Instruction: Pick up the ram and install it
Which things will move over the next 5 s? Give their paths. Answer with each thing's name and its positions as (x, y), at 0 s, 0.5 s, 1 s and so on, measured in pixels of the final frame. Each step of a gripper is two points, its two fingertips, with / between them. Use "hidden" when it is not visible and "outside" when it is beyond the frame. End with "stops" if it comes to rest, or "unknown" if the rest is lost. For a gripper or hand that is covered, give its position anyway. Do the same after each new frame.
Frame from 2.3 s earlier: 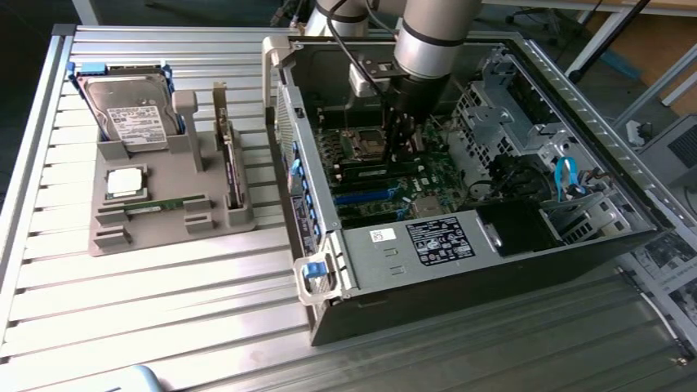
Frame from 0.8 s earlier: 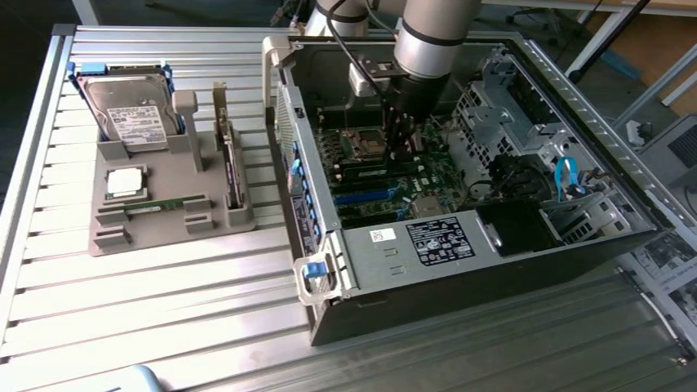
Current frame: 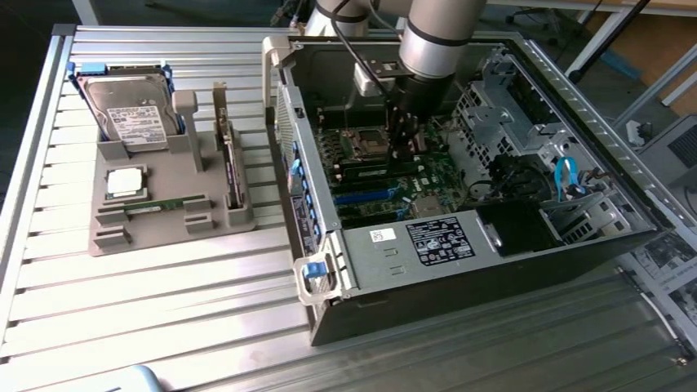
gripper: (394, 164)/(394, 165) (402, 163)/(402, 164) (408, 162)/(408, 163) (416, 162)/(416, 162) (423, 162)/(423, 162) (432, 161)/(432, 161) (434, 160)/(434, 160) (434, 160)/(434, 161) (434, 160)/(434, 161) (431, 161)/(431, 161) (426, 161)/(426, 161)

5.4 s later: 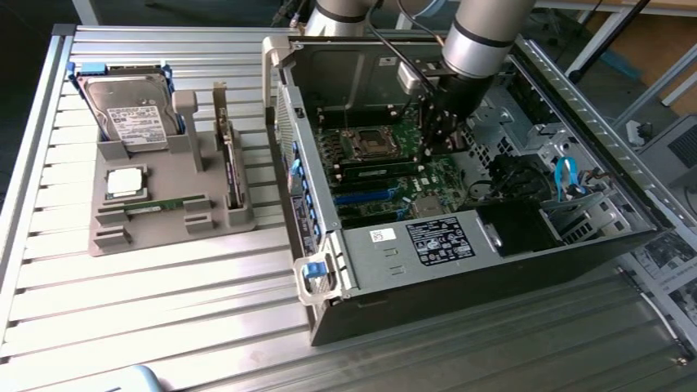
gripper: (424, 162)/(425, 162) (422, 163)/(422, 163) (421, 164)/(421, 164) (421, 165)/(421, 165) (421, 163)/(422, 163) (422, 160)/(422, 161) (416, 161)/(416, 161) (406, 162)/(406, 162) (397, 163)/(397, 163) (384, 164)/(385, 165) (373, 166)/(373, 166)

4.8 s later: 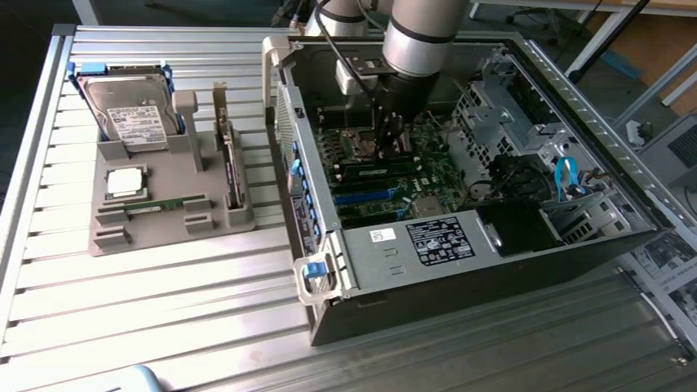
gripper: (377, 165)/(377, 165) (367, 166)/(367, 167) (360, 167)/(360, 168) (355, 169)/(355, 169) stops

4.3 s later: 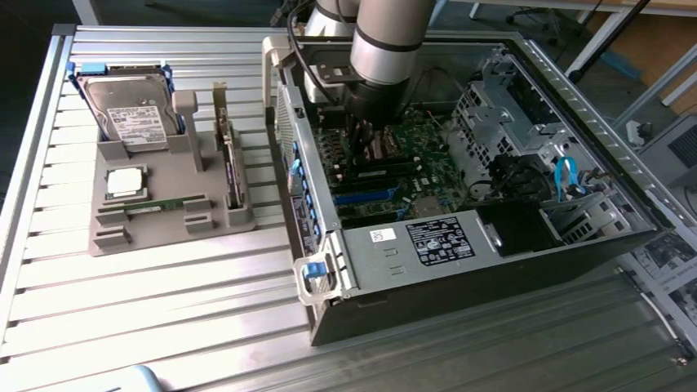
gripper: (354, 171)/(354, 171) (353, 171)/(354, 172) (353, 171)/(354, 172) (353, 171)/(353, 172) (354, 170)/(354, 170) (355, 166)/(355, 166) (356, 161)/(356, 162) (357, 160)/(358, 160) (364, 159)/(364, 159) (372, 158)/(372, 158) (380, 157)/(380, 157)

